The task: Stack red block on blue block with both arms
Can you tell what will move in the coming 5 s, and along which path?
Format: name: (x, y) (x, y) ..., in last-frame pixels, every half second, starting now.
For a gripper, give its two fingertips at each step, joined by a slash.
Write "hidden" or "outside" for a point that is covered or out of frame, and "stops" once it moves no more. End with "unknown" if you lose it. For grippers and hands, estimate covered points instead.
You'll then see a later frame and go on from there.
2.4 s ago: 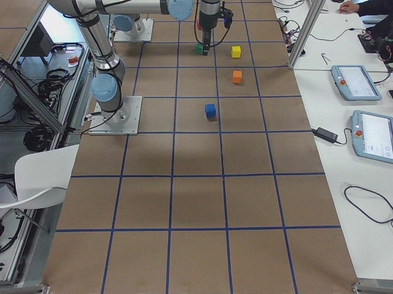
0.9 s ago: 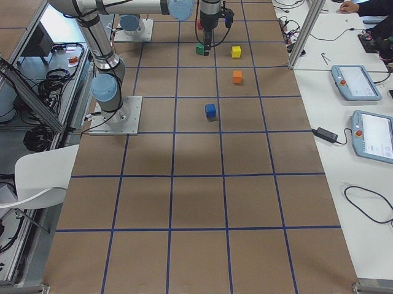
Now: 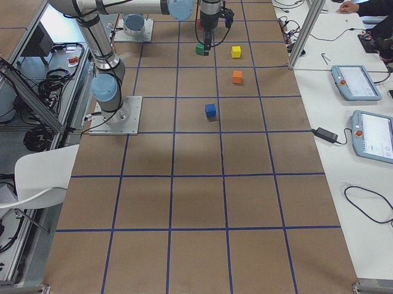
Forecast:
red block: (201, 24) (203, 26) (208, 30) (213, 35) (212, 52) (211, 63) stops
robot's left gripper: (202, 18)/(204, 25) (203, 22)/(203, 26) (214, 19)/(214, 23) (216, 33)/(214, 38) (214, 55)/(212, 60) (215, 59)/(213, 64) (221, 47)/(219, 56) (229, 11)/(228, 19) outside outside outside
robot's right gripper: (206, 43)/(206, 55) (206, 43)/(206, 55) (206, 43)/(206, 55) (206, 43)/(206, 55) (206, 43)/(206, 55) (206, 43)/(206, 56) (207, 43)/(207, 56) (207, 45)/(207, 57) (214, 47)/(213, 59) (220, 44)/(220, 55) (219, 49)/(218, 59)

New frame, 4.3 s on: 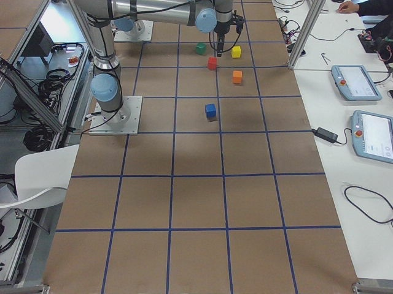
red block: (212, 63) (212, 63) (212, 63) (212, 63) (212, 63) (213, 60) (216, 61) (216, 74) (216, 86) (215, 94) (213, 99)
robot's right gripper: (220, 44)/(219, 56) (220, 46)/(219, 57) (216, 51)/(215, 61) (214, 55)/(213, 66) (213, 58)/(211, 68) (213, 60)/(212, 66) (220, 56)/(219, 63) (221, 67)/(221, 75) (217, 85)/(217, 93) (214, 93)/(215, 101) (212, 97)/(214, 105)

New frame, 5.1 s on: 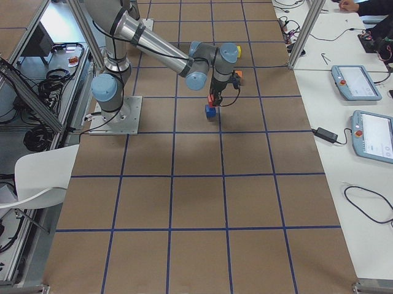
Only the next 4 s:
robot's right gripper: (212, 98)/(214, 106) (211, 100)/(214, 107) (212, 101)/(215, 109) (212, 101)/(215, 110) (212, 97)/(216, 110) (212, 88)/(216, 101) (209, 66)/(209, 80) (206, 47)/(205, 59) (203, 43)/(202, 55)

